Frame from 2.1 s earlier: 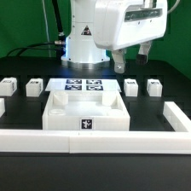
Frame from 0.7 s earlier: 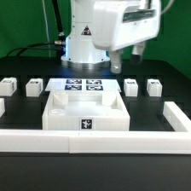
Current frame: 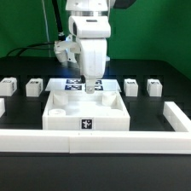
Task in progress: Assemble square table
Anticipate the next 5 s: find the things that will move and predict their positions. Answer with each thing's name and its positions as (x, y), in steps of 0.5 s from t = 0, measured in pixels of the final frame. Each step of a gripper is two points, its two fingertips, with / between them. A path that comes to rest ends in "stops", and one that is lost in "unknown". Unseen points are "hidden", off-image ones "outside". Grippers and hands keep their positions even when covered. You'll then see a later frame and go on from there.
white square tabletop: (86, 111) (86, 111) (86, 111) (85, 112) (86, 113) (102, 116) (124, 120) (130, 120) (135, 120) stops
gripper: (89, 92)/(84, 84) (87, 98)/(84, 89) (87, 103)/(87, 95) (87, 99)/(87, 98) (87, 99)/(87, 98) (100, 102)/(100, 101) (119, 107)/(118, 106) (129, 106)/(129, 105) (129, 107)/(129, 106) (131, 111)/(127, 102) (131, 112)/(126, 101)

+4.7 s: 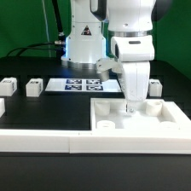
gripper: (131, 112)/(126, 101) (131, 112)/(126, 101) (145, 91)/(148, 83) (154, 79)/(170, 74) (151, 81)/(175, 78) (151, 86)/(178, 84) (149, 78)/(175, 79) (146, 78)/(171, 80) (149, 83)/(173, 85) (149, 85)/(172, 87) (155, 85)/(166, 86)

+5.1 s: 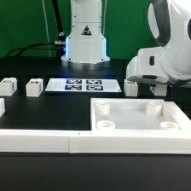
white table leg: (158, 87) (153, 69) (148, 50) (153, 51) (152, 44) (162, 55) (172, 63) (166, 76) (166, 87) (170, 94) (171, 98)
gripper: (155, 85)/(166, 86) (153, 82)/(164, 82) (143, 47)/(155, 47) (147, 47)/(160, 46) (144, 34)/(159, 33) (157, 48)/(173, 46) (164, 52)/(180, 50) (161, 66)/(176, 65) (156, 75)/(173, 75) (162, 81)/(179, 80) (169, 86)/(184, 85)

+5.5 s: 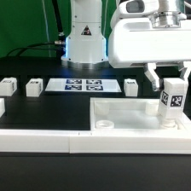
white table leg: (172, 102) (172, 106) (171, 107) stops
gripper: (163, 89)/(179, 88) (162, 95)/(178, 95) (156, 96)/(183, 94) (152, 96)/(186, 94) (154, 96)/(188, 94) (152, 100)/(187, 97) (154, 98)/(188, 93) (148, 103)/(183, 99) (150, 103)/(184, 100) (159, 102)/(176, 102) (164, 100)/(181, 103)

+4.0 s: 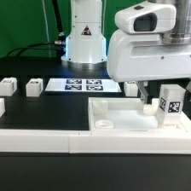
white table leg: (171, 107) (171, 108) (172, 108) (173, 109) (173, 110) (173, 110) (173, 110) (175, 109) (174, 109) (171, 110) (172, 110)
gripper: (150, 103)/(184, 100) (159, 102)/(176, 102) (164, 100)/(181, 103) (167, 101)/(178, 107) (164, 97)/(184, 107) (167, 96)/outside (159, 103)/outside (163, 105)/outside (166, 106)/(184, 108) (163, 106)/(174, 110) (162, 104)/(182, 110)

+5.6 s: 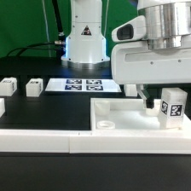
gripper: (154, 108)/outside (154, 108)/(189, 102) (163, 106)/(181, 105) (164, 103)/(178, 106) (159, 101)/(184, 108) (156, 101)/(186, 110) (160, 103)/outside (157, 107)/(189, 101) (165, 106)/(184, 103) (166, 105)/(183, 104) (164, 103)/(179, 107)

